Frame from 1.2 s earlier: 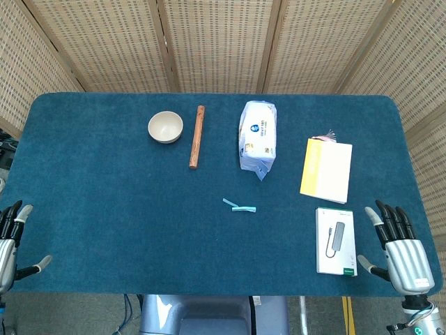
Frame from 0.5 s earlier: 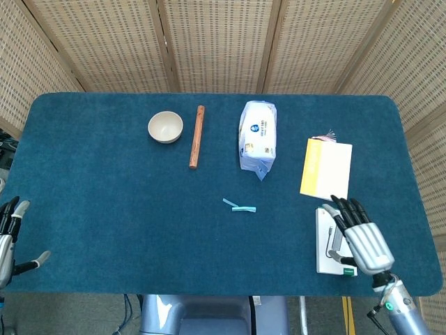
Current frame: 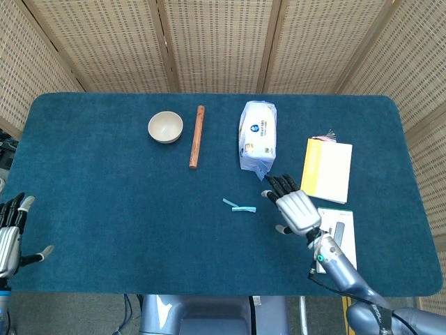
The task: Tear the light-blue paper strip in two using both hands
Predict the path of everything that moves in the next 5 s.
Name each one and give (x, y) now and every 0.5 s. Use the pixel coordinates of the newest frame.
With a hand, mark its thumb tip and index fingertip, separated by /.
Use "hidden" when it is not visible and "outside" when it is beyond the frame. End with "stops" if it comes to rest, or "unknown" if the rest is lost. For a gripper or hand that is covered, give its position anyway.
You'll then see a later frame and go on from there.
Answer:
light-blue paper strip piece: (244, 209) (244, 209) (244, 209) (244, 210) (241, 212) (235, 209) (229, 202) (224, 202) (219, 205) (221, 202) (223, 201)
light-blue paper strip piece: (231, 203) (231, 203) (231, 202) (232, 204) (228, 207) (221, 206) (215, 200) (209, 200) (205, 203) (207, 200) (209, 200)
left robot hand: (52, 247)/(33, 198) (53, 245)/(34, 196) (54, 246)/(35, 196) (56, 247)/(37, 197) (57, 246)/(40, 197) (80, 229)/(71, 187) (133, 189)/(143, 163) (179, 192)/(189, 174) (190, 196)/(199, 180) (189, 199)/(198, 185) (196, 201)/(202, 189)
right robot hand: (277, 227)/(263, 194) (260, 220)/(252, 200) (254, 217)/(248, 204) (252, 214)/(248, 206) (249, 211)/(247, 207) (244, 208)/(242, 203) (238, 200)/(236, 195) (233, 200)/(231, 194) (228, 203)/(226, 198) (230, 200)/(228, 195) (232, 199)/(230, 195)

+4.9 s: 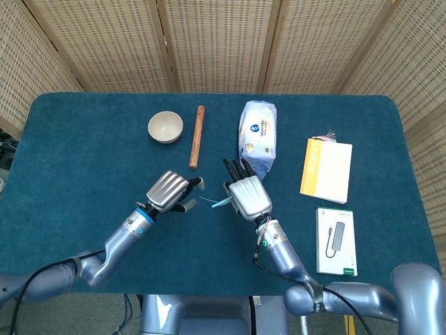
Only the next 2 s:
light-blue paper strip piece: (223, 202) (224, 201) (228, 199) (237, 195) (249, 194)
light-blue paper strip piece: (208, 200) (210, 199) (210, 199) (198, 195) (163, 189)
left robot hand: (194, 201)/(202, 188) (200, 200)/(203, 194) (202, 199)/(204, 196) (189, 196)/(190, 192) (154, 188)/(155, 184)
right robot hand: (232, 200)/(230, 195) (234, 198)/(232, 194) (237, 197)/(235, 192) (247, 193)/(244, 188) (259, 193)/(256, 187)

